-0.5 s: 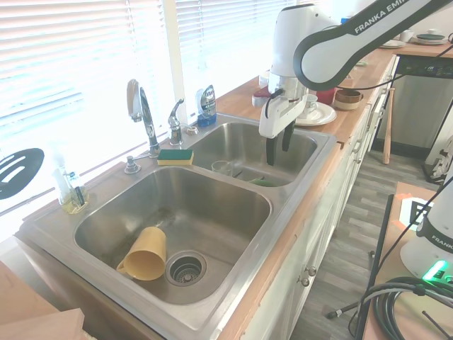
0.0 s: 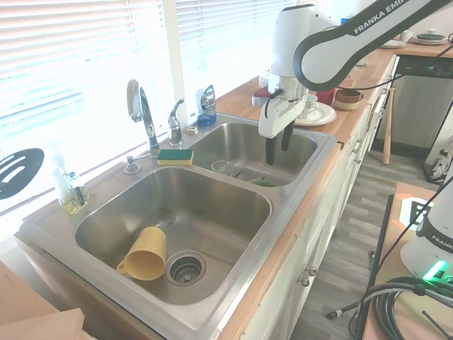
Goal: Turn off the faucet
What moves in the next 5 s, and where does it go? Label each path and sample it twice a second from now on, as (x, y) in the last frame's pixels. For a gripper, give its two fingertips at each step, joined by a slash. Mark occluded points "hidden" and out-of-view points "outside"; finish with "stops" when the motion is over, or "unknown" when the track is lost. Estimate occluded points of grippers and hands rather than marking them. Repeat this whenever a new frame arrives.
chrome faucet handle: (175, 111) (175, 111) (175, 111) (175, 111) (175, 111) (175, 111) (175, 112) (177, 114) (180, 119) stops
robot gripper: (270, 165)/(285, 151) (270, 161)/(280, 152) (270, 158)/(276, 153) (244, 141)/(247, 139) (209, 117)/(211, 116) (183, 99)/(186, 98) (176, 100)/(178, 99) (177, 108)/(179, 107) (182, 116)/(184, 116) (199, 124)/(201, 123) (227, 138)/(229, 137)

